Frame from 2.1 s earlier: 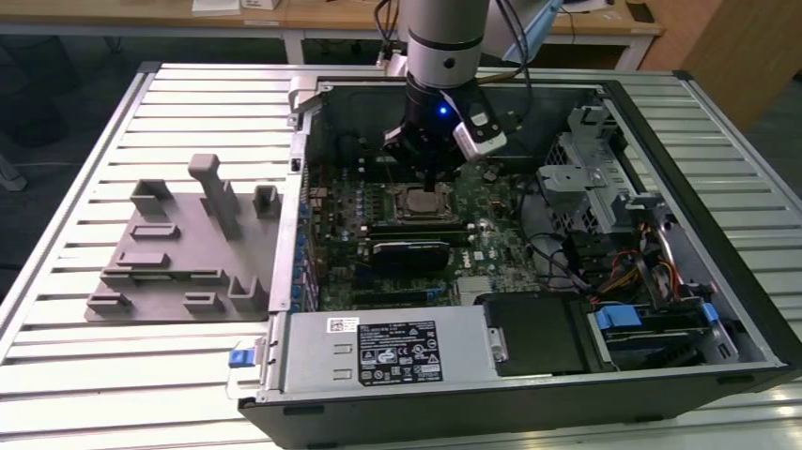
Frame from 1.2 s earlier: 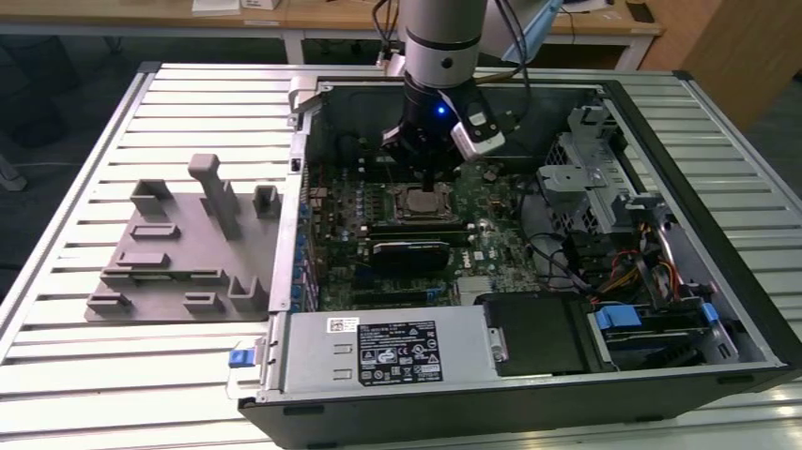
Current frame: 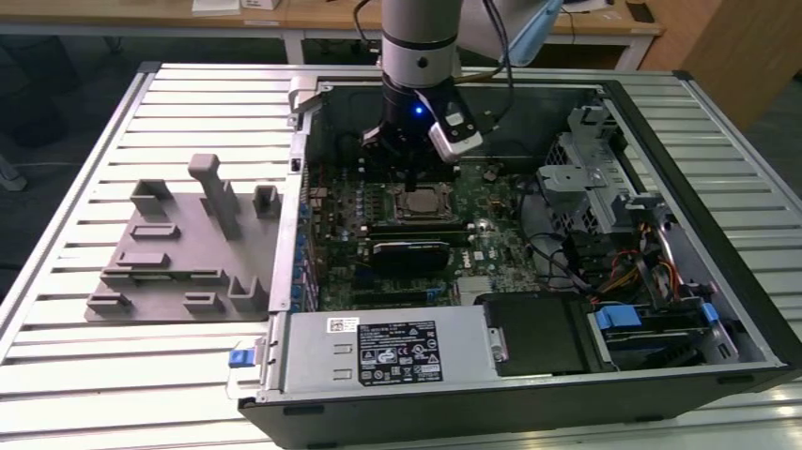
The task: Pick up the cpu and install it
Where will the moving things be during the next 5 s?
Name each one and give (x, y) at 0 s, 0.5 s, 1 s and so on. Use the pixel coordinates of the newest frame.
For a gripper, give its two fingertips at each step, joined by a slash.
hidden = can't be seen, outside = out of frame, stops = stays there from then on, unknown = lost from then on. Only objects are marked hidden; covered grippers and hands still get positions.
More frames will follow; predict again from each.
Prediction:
gripper: (408, 193)/(408, 193) (401, 193)/(400, 193) (394, 193)/(394, 193) (386, 193)/(386, 193) (379, 192)/(379, 192) (377, 188)/(377, 188) (377, 183)/(376, 183) (376, 177)/(376, 177) (375, 171)/(375, 171) stops

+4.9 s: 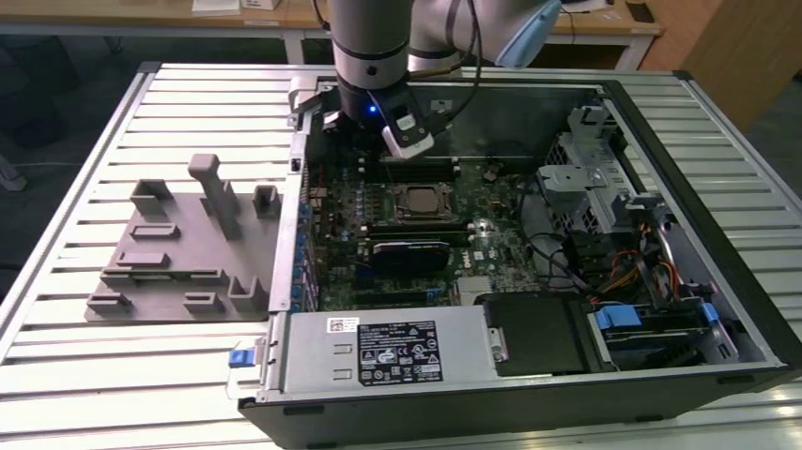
metal CPU socket lever: (383, 172) (386, 171) (391, 169) (401, 171) (415, 174) stops
gripper: (375, 166)/(374, 166) (378, 166)/(377, 166) (384, 166)/(383, 166) (389, 166)/(389, 166) (394, 166)/(394, 166) (399, 166)/(399, 166) (404, 166)/(403, 166) (408, 166)/(408, 166) (408, 167)/(408, 167) (412, 169)/(411, 169) (416, 171)/(415, 171)

